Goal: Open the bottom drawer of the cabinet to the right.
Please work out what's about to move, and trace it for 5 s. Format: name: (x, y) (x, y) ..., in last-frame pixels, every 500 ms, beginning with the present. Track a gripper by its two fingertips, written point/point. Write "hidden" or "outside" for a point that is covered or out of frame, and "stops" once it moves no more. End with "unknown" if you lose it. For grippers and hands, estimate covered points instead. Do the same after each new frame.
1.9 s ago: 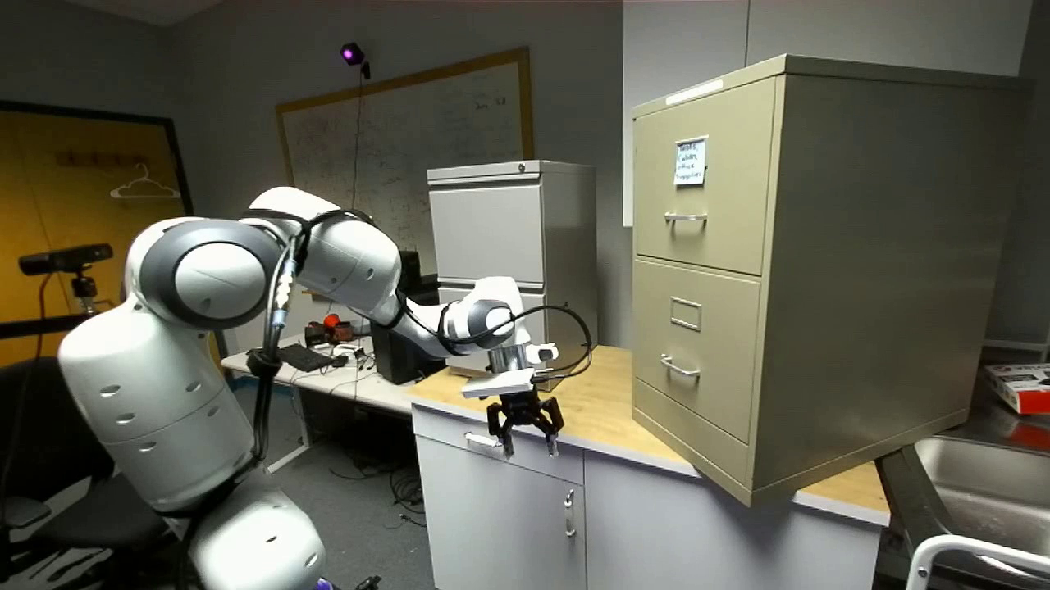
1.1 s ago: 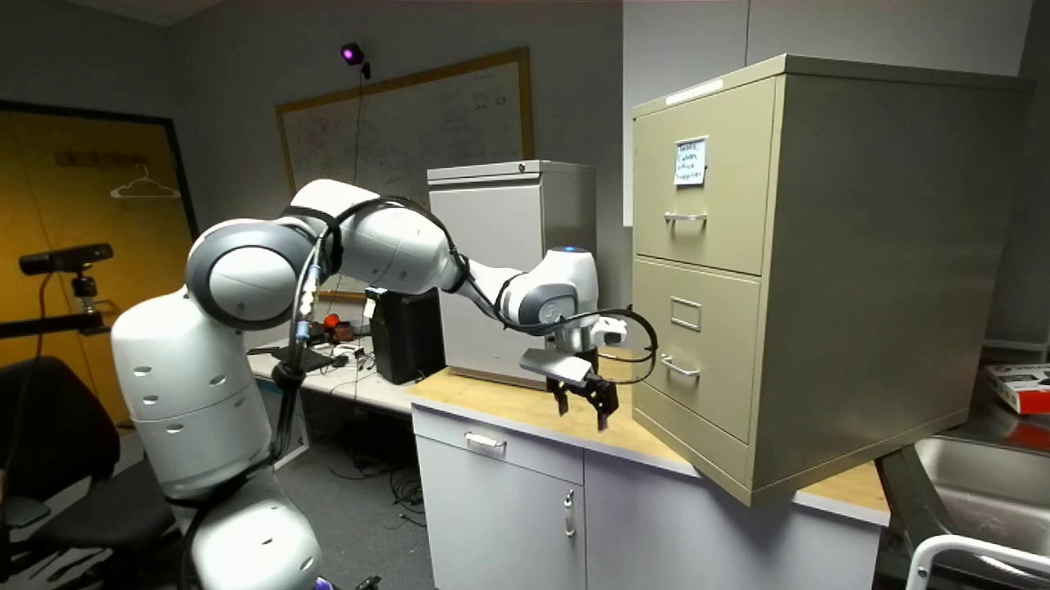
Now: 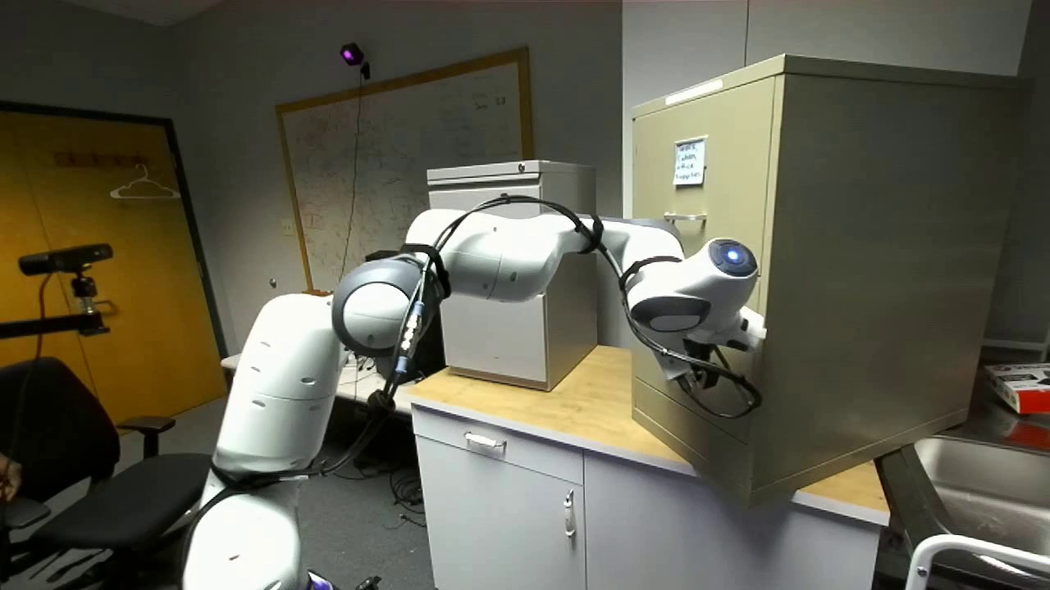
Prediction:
gripper: (695, 383)/(674, 347) (697, 400)/(683, 361) (694, 414)/(684, 375) (694, 395)/(686, 375) (692, 380)/(688, 376) (695, 381)/(690, 376) (696, 385)/(691, 379) (686, 383)/(681, 379) (677, 386)/(671, 382) (672, 390)/(669, 384) (668, 391)/(667, 382)

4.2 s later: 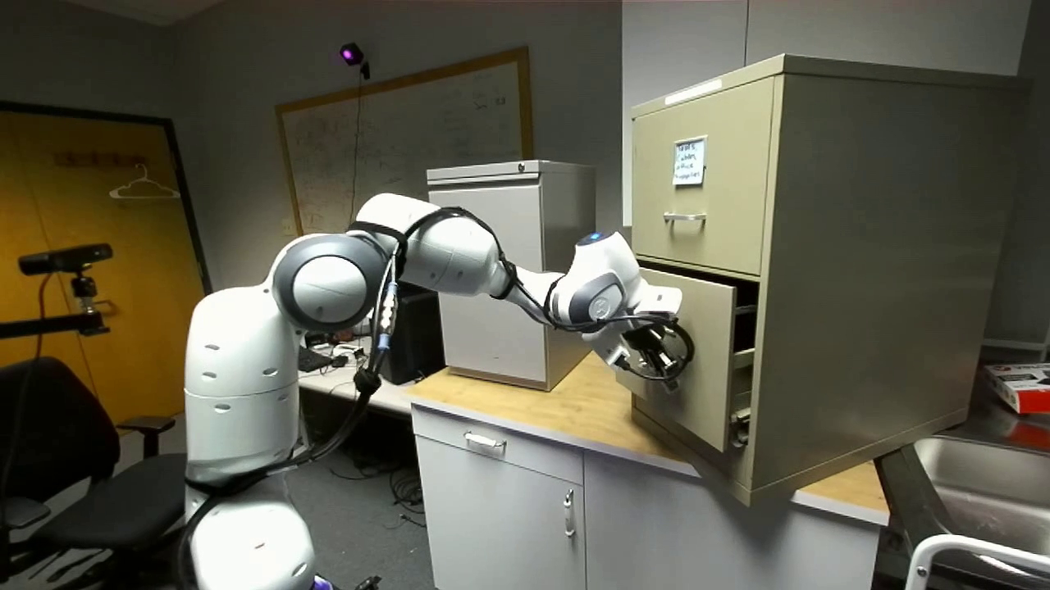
gripper: (674, 387)/(668, 382) (671, 390)/(669, 383) (662, 389)/(661, 381) (660, 391)/(659, 383) (663, 394)/(663, 385) (655, 394)/(657, 385) (633, 389)/(636, 380) (601, 469)/(605, 458) (565, 469)/(569, 460) (560, 468)/(564, 439) (594, 453)/(582, 420)

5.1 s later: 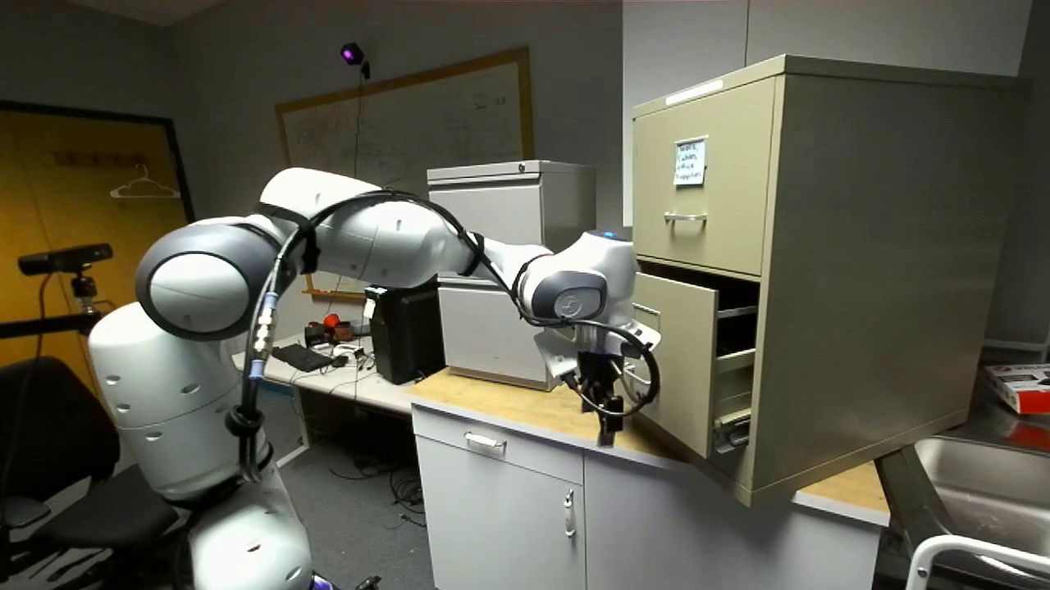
gripper: (606, 445)/(589, 414) (647, 416)/(616, 390) (672, 411)/(642, 376) (671, 415)/(648, 376) (665, 419)/(646, 379) (662, 410)/(652, 384) (660, 391)/(656, 386) (661, 391)/(658, 387) (642, 395)/(639, 391) (635, 398)/(631, 395) (633, 399)/(629, 395)

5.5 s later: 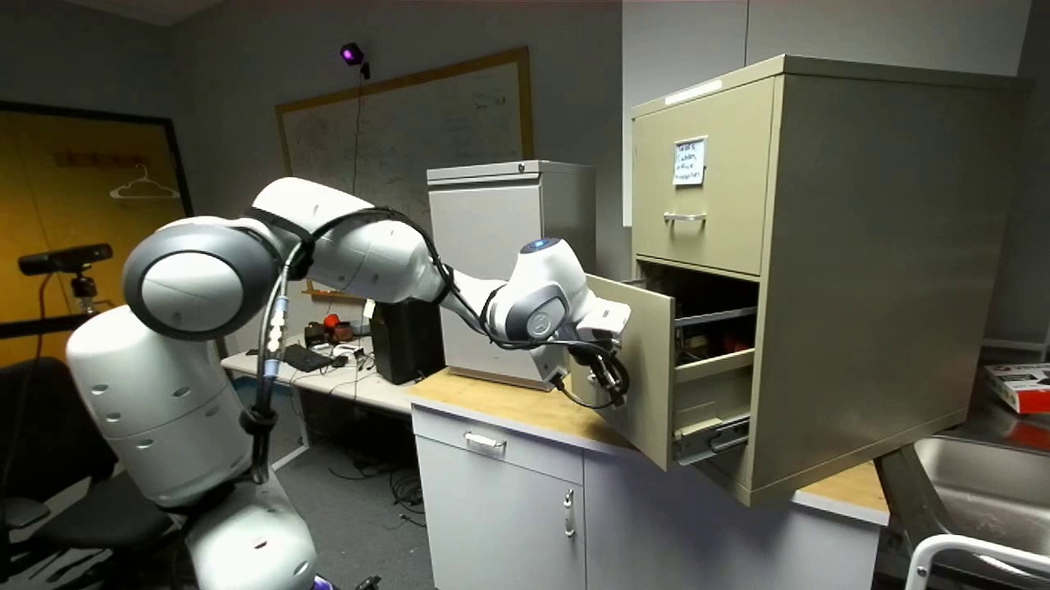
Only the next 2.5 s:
beige filing cabinet drawer: (655, 364) (645, 367) (634, 371) (625, 375) stops
gripper: (620, 403)/(617, 398) (600, 409)/(598, 403) (578, 415)/(576, 408) (557, 422)/(555, 412) (555, 449)/(546, 416) (563, 454)/(548, 413)

